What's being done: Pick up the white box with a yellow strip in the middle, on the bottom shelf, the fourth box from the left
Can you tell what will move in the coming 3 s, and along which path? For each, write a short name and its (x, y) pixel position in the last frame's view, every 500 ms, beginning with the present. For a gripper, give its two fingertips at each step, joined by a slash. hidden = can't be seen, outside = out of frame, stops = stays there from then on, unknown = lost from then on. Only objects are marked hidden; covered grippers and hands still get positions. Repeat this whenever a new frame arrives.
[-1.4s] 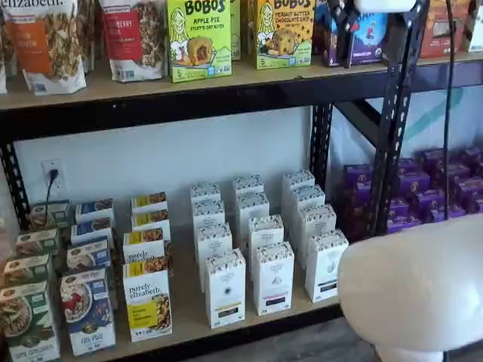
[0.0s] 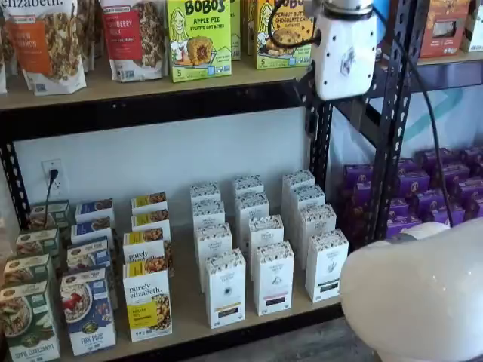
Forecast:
gripper: (313, 133)/(354, 125) (293, 165)/(332, 159) (274, 199)/(310, 193) (258, 234)/(292, 227) (250, 252)/(282, 244) (237, 265)/(268, 257) (231, 269)/(260, 262)

